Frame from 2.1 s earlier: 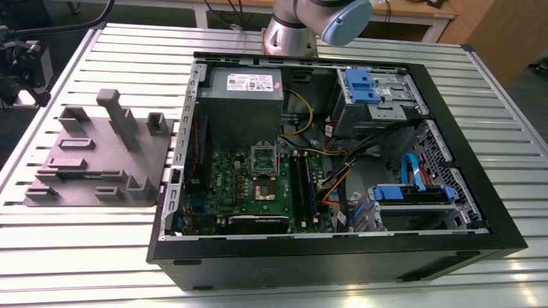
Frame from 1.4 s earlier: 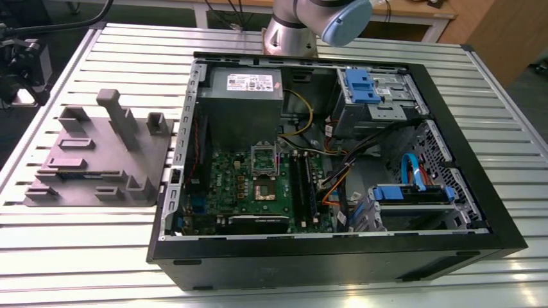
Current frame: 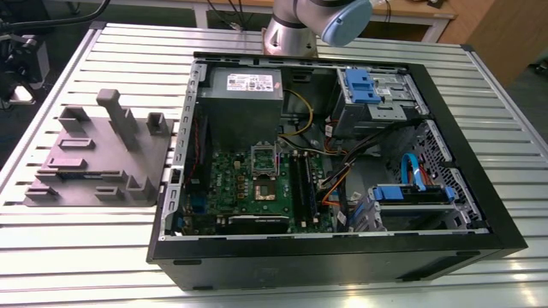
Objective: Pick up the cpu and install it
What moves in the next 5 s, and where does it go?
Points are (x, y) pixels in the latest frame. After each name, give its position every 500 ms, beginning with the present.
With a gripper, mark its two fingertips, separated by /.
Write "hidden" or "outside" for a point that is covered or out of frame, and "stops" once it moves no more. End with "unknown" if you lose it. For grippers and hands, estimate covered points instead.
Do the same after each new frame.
silver square CPU: (22, 95) (21, 94) (20, 92) (19, 91) (16, 88) (14, 86) (12, 84) (9, 81) (7, 78) (5, 75) (2, 71)
gripper: (45, 103)/(18, 103) (44, 102)/(17, 102) (43, 101)/(16, 101) (42, 100)/(15, 99) (40, 98)/(13, 97) (39, 96)/(11, 95) (36, 93)/(9, 92) (34, 90)/(6, 90) (32, 88)/(4, 87) (30, 85)/(1, 84) (26, 80)/outside

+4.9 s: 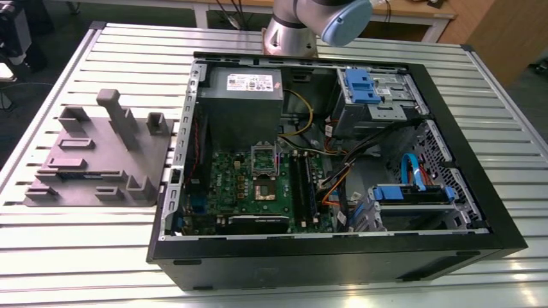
silver square CPU: (3, 72) (2, 69) (1, 67) (0, 65) stops
gripper: (27, 81)/outside (23, 76)/outside (19, 71)/outside (18, 71)/outside (19, 70)/outside (21, 71)/outside (23, 71)/outside stops

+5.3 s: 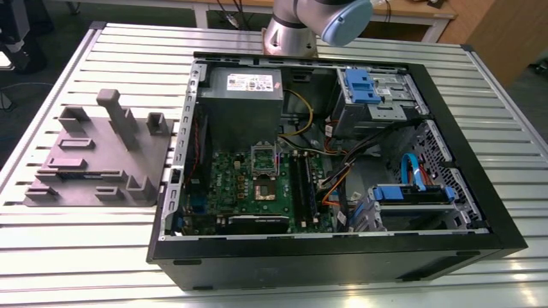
silver square CPU: (1, 61) (2, 61) (3, 61) (7, 61) (11, 61) (15, 61) (19, 61) (23, 61) stops
gripper: (25, 71)/outside (26, 71)/outside (27, 71)/outside (30, 71)/outside (42, 71)/(12, 70) (42, 71)/(13, 70) (44, 71)/(15, 70) (48, 71)/(19, 70) stops

